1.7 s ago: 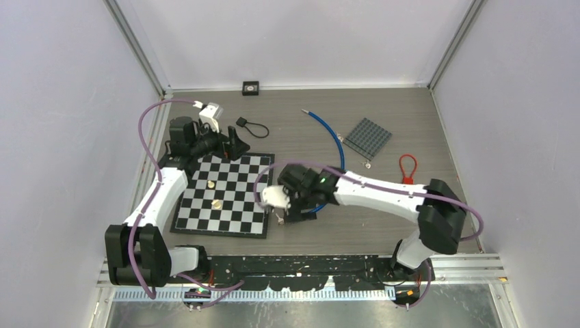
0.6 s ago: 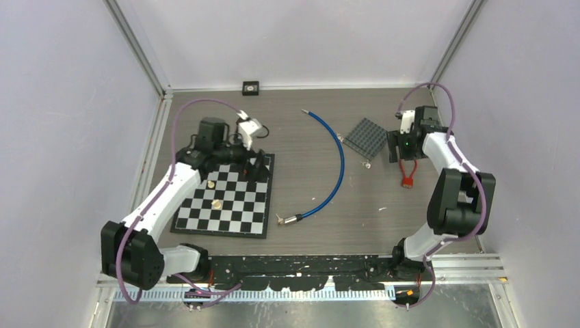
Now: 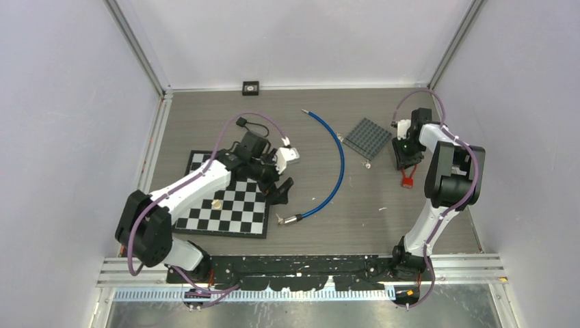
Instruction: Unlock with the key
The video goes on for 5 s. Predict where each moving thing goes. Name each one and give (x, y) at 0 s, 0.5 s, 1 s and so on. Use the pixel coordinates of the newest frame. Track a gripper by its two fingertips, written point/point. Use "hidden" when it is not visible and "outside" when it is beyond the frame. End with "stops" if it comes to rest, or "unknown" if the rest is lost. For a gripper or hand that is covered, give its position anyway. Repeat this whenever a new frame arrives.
red cable padlock: (408, 170) (395, 182) (383, 195) (369, 198) (356, 206) (342, 208) (335, 209) (333, 209) (328, 209) (322, 211) (321, 211)
robot's left gripper: (278, 181)/(288, 202) (294, 207)/(298, 230) (292, 207)/(295, 217) (282, 205)/(284, 211) (277, 208)/(279, 214) (261, 198)/(270, 221) (255, 184)/(267, 207) (254, 182)/(266, 206) (244, 171)/(259, 194) (240, 166)/(257, 188) (242, 166)/(259, 189)
robot's right gripper: (399, 169)/(405, 167) (398, 179)/(398, 179) (376, 191)/(377, 191) (363, 196)/(363, 196) (348, 206)/(348, 206) (334, 206)/(334, 206) (334, 220)/(339, 199) (345, 226)/(351, 206) (340, 223)/(341, 213) (354, 190)/(366, 176) (361, 170)/(371, 163)

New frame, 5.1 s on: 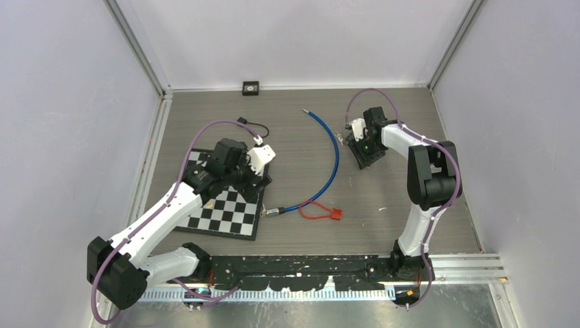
small silver key: hidden hidden (352, 175) (316, 180) (313, 183) (313, 183) (313, 184) (314, 184) (314, 182) (310, 182) (308, 175)
robot's left gripper: (243, 166)/(259, 189) (244, 167)/(260, 189) (267, 166)/(280, 186) (304, 152)/(310, 169) (309, 161)/(312, 172) (312, 168)/(314, 174) (314, 173)/(314, 174) (314, 175)/(314, 176) (313, 177)/(313, 178) (310, 174)/(310, 174) (310, 167)/(310, 167)
robot's right gripper: (362, 167)/(371, 162) (366, 163)/(366, 163) (356, 170)/(356, 170) (318, 175)/(318, 175) (315, 179)/(315, 179) (315, 179)/(315, 179) (315, 180)/(315, 180) (316, 180)/(316, 180) (320, 178)/(324, 168) (317, 177)/(320, 167) (308, 174)/(309, 168)

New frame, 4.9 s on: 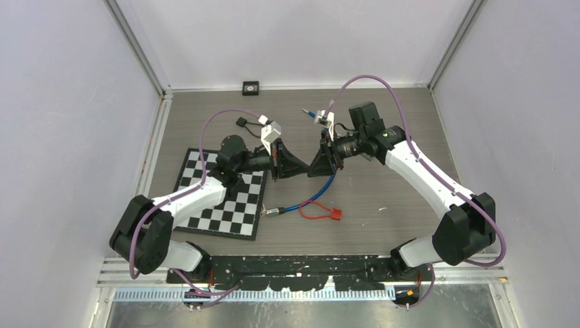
small silver key: (308, 175) (311, 173) (313, 170) (314, 168) (314, 168) (315, 169) (314, 170) (314, 171) (322, 170) (335, 167) (352, 165)
robot's left gripper: (310, 168)/(310, 168) (309, 163)/(309, 164) (309, 162)/(309, 162) (309, 162)/(309, 163) (310, 164)/(310, 164) (310, 165)/(310, 165) (310, 164)/(310, 165) (310, 164)/(310, 165) (309, 162)/(310, 167) (301, 151)/(306, 170) (318, 180)/(318, 204)
robot's right gripper: (308, 174)/(309, 168) (311, 171)/(313, 166) (314, 166)/(314, 165) (317, 164)/(317, 164) (318, 164)/(318, 164) (318, 164)/(319, 162) (315, 168)/(316, 164) (315, 168)/(315, 167) (316, 169)/(316, 169) (341, 164)/(341, 164) (366, 157)/(366, 157)

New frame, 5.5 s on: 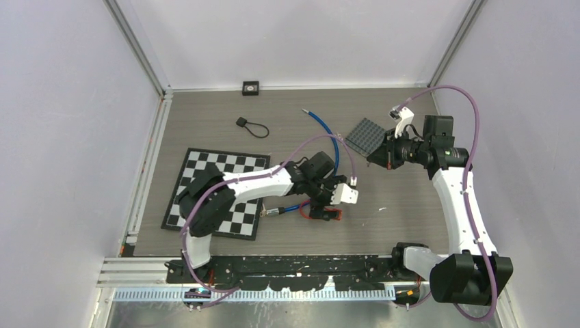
red cable padlock: (321, 211) (321, 211) (320, 211) (298, 190) (286, 198) (284, 200) (284, 196) (285, 188) (285, 182) stops
small silver key: (367, 163) (368, 163) (368, 163) (367, 163) (362, 165) (350, 171) (337, 178) (319, 184) (308, 186) stops
robot's left gripper: (335, 198)/(330, 220) (339, 208)/(335, 226) (338, 213)/(336, 222) (321, 192)/(321, 201) (300, 196)/(295, 206) (289, 223)/(282, 232) (292, 215)/(285, 224) (296, 186)/(293, 196) (295, 179)/(296, 188) (297, 174)/(299, 183) (297, 174)/(299, 183)
robot's right gripper: (369, 158)/(369, 158) (371, 158)/(371, 158) (370, 158)/(371, 158) (370, 158)/(370, 158) (363, 160)/(363, 160) (361, 163)/(361, 163) (344, 175)/(344, 174) (320, 181)/(320, 181) (306, 183)/(306, 183) stops

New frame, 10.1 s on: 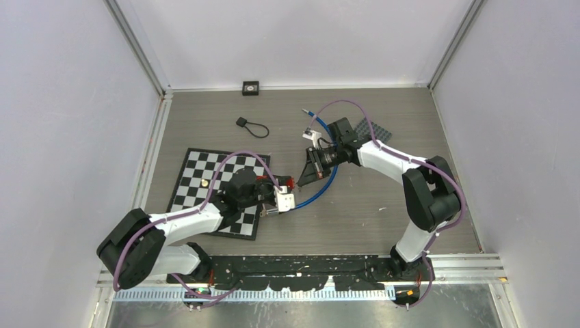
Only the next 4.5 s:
small silver key: (298, 188) (300, 188) (297, 188) (298, 188) (300, 188) (303, 184) (308, 185) (310, 184) (312, 182) (307, 183)
robot's right gripper: (298, 185)/(299, 185) (302, 184)/(302, 184) (298, 185)/(298, 185) (300, 185)/(300, 185) (302, 185)/(302, 185) (304, 181)/(304, 181) (312, 183)/(312, 183) (315, 182)/(315, 182) (314, 179)/(314, 179) (309, 180)/(309, 180)

